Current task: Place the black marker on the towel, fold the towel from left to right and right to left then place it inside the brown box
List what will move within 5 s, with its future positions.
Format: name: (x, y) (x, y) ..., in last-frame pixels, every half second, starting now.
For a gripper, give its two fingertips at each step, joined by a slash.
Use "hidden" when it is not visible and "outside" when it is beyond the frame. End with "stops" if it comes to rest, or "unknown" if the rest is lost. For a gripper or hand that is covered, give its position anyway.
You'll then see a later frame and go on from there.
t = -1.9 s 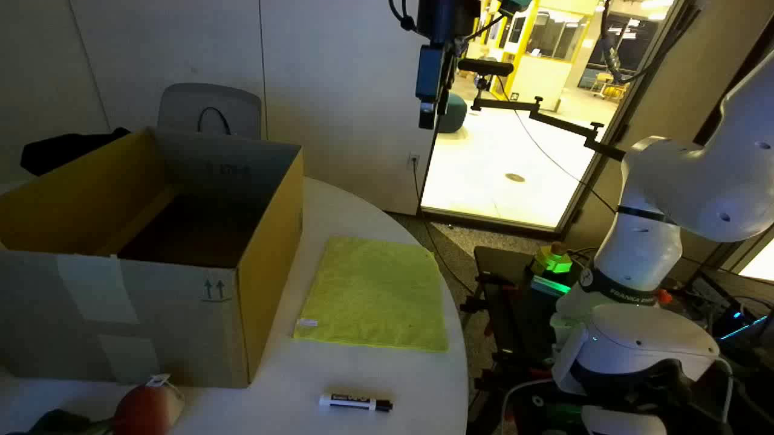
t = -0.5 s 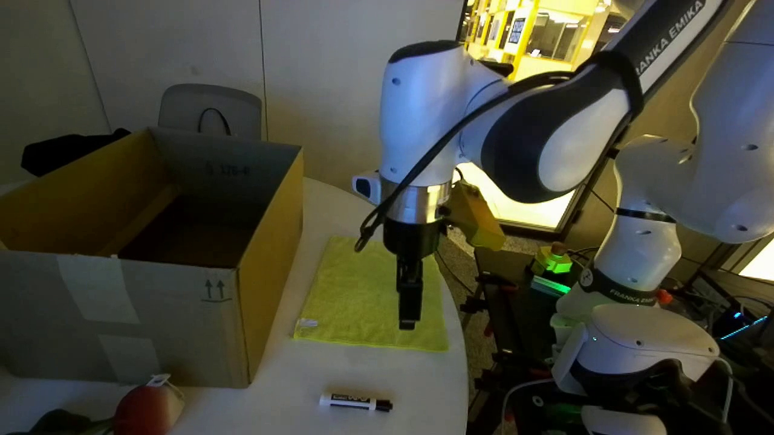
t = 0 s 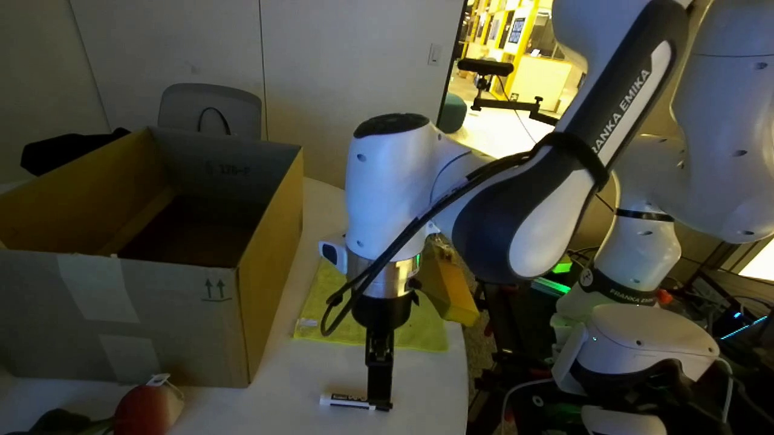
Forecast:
black and white marker: (356, 402) (356, 402) (356, 402) (356, 402) (356, 402) (359, 400) (361, 380) (363, 333) (365, 286) stops
gripper: (376, 346)/(376, 398) (368, 389)/outside (362, 393)/outside (362, 389)/outside (361, 390)/outside (359, 399)/(358, 418) (363, 387)/(363, 397) (359, 324)/(358, 332) (369, 284)/(367, 291) (376, 279)/(374, 285) (378, 271)/(370, 290)

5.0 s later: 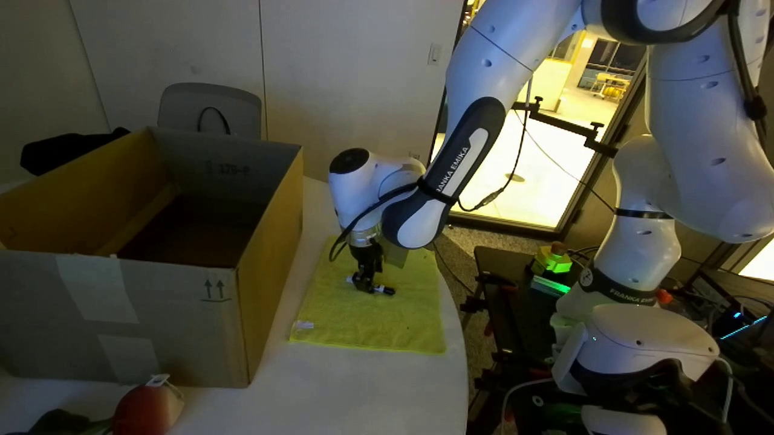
black and white marker: (370, 285) (370, 285) (370, 285) hidden (365, 294) (365, 299) (365, 302) hidden hidden hidden hidden
gripper: (378, 271)/(370, 290) (367, 260)/(354, 290) (361, 303)/(354, 338) (362, 320)/(358, 356) (359, 327)/(356, 356) (356, 341)/(355, 349) (354, 325)/(354, 329) (367, 276)/(366, 279) (384, 268)/(378, 274) (395, 256)/(377, 273) (417, 249)/(399, 269)

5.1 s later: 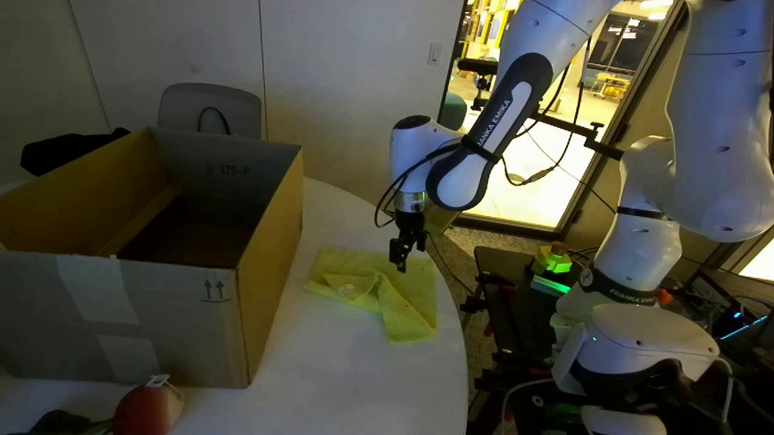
yellow towel: (376, 290) (376, 290) (376, 290) (376, 290) (377, 289) (374, 285) (355, 283) (339, 285) (340, 298) stops
gripper: (419, 250)/(402, 270) (428, 260)/(414, 281) (430, 270)/(417, 291) (428, 277)/(418, 293) (416, 281)/(413, 286) (398, 261)/(397, 262) (364, 247)/(363, 248) (330, 278)/(329, 279) (315, 312)/(311, 316) (320, 300)/(298, 318) (337, 276)/(314, 305)

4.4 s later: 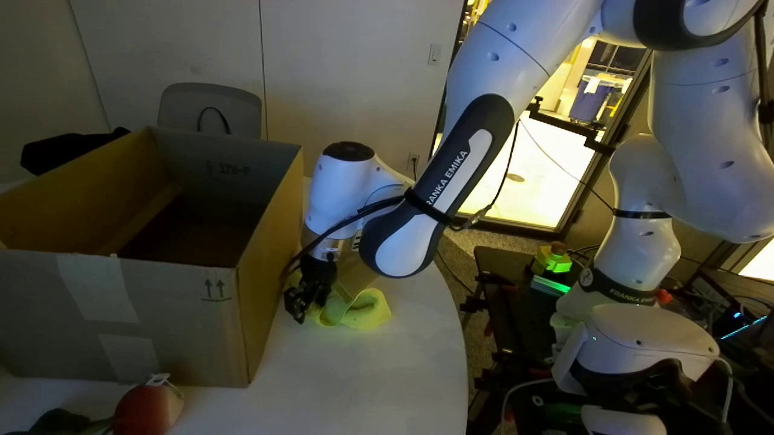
yellow towel: (341, 298) (341, 298) (341, 298) (340, 298) (339, 298) (337, 296) (343, 261) (349, 213) (291, 192) (232, 172) (198, 175)
gripper: (319, 304)/(300, 320) (332, 279)/(307, 307) (352, 281)/(337, 313) (349, 290)/(336, 321) (346, 298)/(334, 327) (342, 303)/(335, 318) (352, 280)/(349, 287) (356, 207)/(352, 213) (318, 134)/(310, 139) (241, 128)/(229, 133) (207, 174)/(183, 186)

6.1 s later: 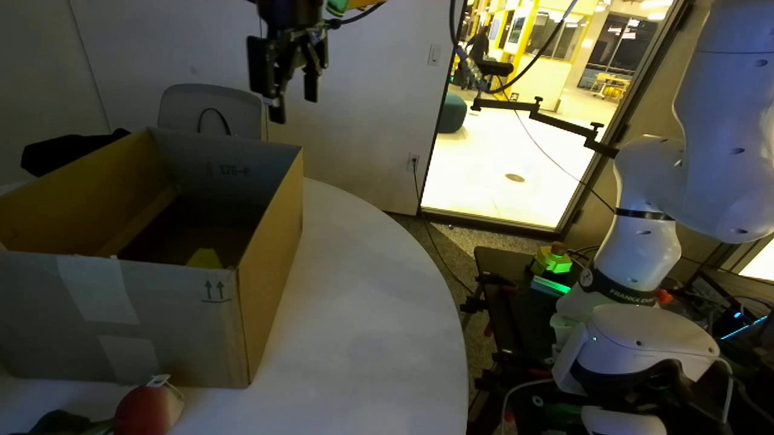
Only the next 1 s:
gripper: (309, 98)/(278, 118) (398, 116)/(380, 134) (427, 153)/(417, 171)

